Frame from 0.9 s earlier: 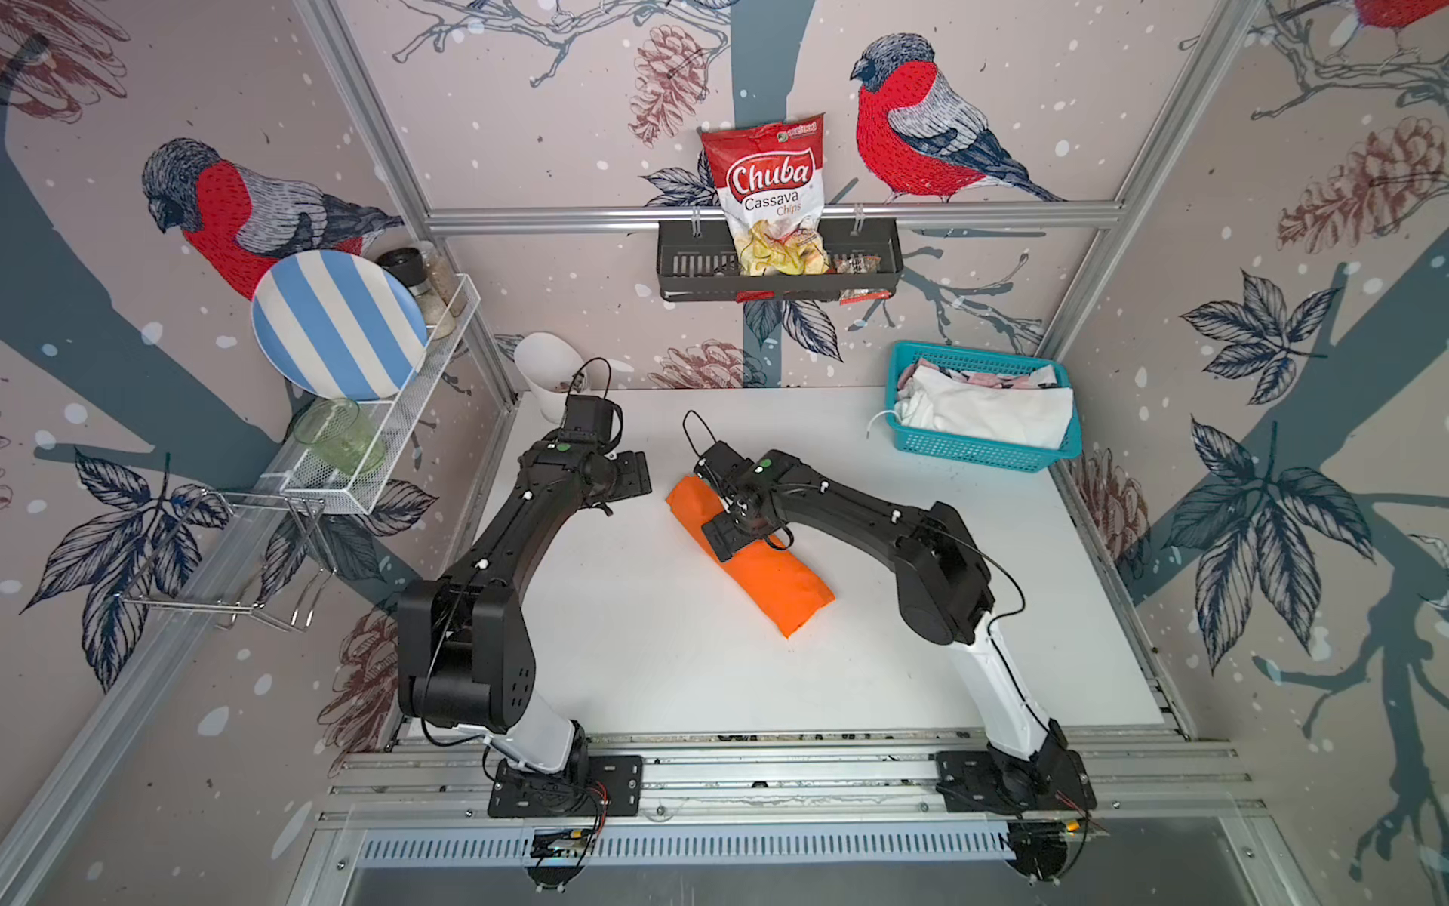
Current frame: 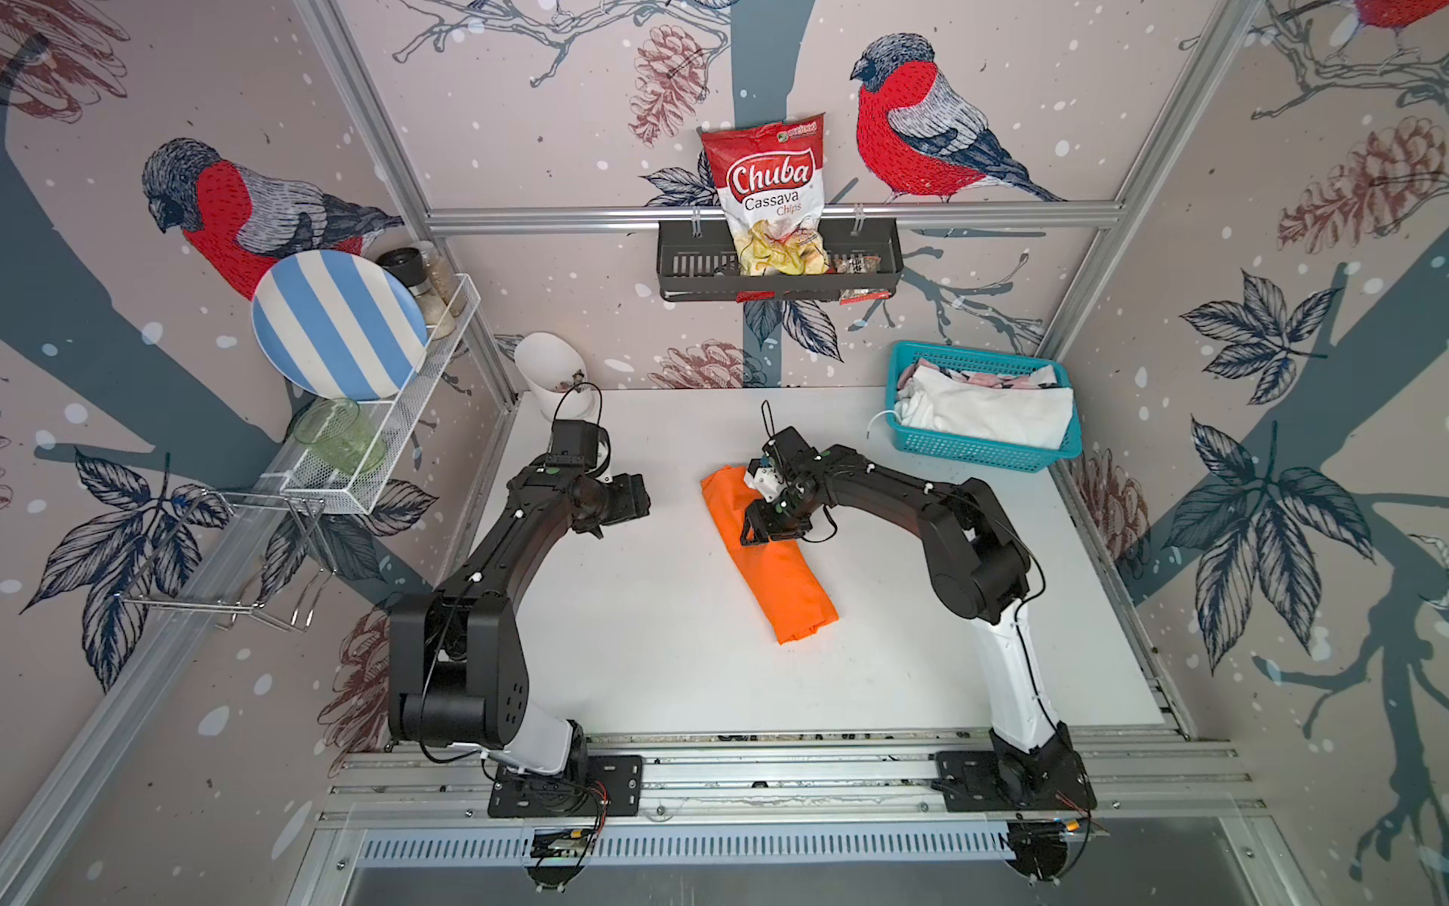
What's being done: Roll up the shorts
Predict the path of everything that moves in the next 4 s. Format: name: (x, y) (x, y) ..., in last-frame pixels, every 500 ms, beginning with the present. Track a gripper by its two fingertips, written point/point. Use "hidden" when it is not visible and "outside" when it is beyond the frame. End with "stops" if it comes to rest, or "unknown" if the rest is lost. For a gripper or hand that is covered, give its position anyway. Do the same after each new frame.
orange rolled shorts: (768, 553) (817, 476) (967, 387) (987, 408) stops
robot's left gripper: (608, 513)/(648, 501) (610, 513)/(650, 503) (611, 514)/(651, 503) (614, 516)/(653, 505) (612, 521)/(650, 509) (612, 520)/(650, 508) (613, 515)/(652, 503) (588, 527)/(638, 510) (569, 513)/(619, 507)
robot's right gripper: (741, 541)/(762, 539) (812, 447)/(824, 457) (971, 351)/(974, 372) (1017, 380)/(1014, 398) (993, 385)/(984, 404) (1020, 357)/(999, 403) (1030, 396)/(1026, 447) (990, 476)/(1039, 509) (967, 517)/(1025, 534)

